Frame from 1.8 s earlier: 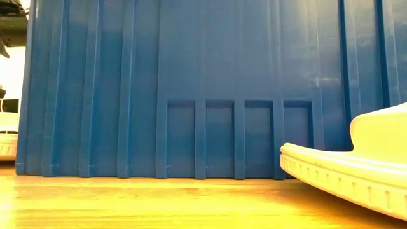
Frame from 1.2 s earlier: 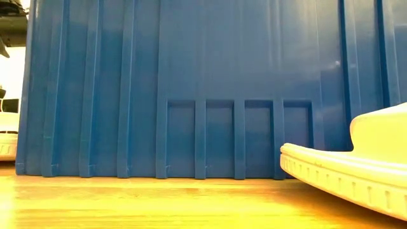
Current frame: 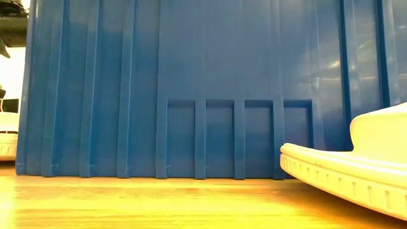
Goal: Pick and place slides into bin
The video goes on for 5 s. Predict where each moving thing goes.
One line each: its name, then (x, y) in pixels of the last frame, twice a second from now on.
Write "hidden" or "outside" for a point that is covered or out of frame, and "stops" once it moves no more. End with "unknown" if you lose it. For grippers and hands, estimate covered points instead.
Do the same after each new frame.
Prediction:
blue plastic bin: (215, 87) (215, 87) (215, 87) (215, 87) (215, 87) (215, 87) (200, 87) stops

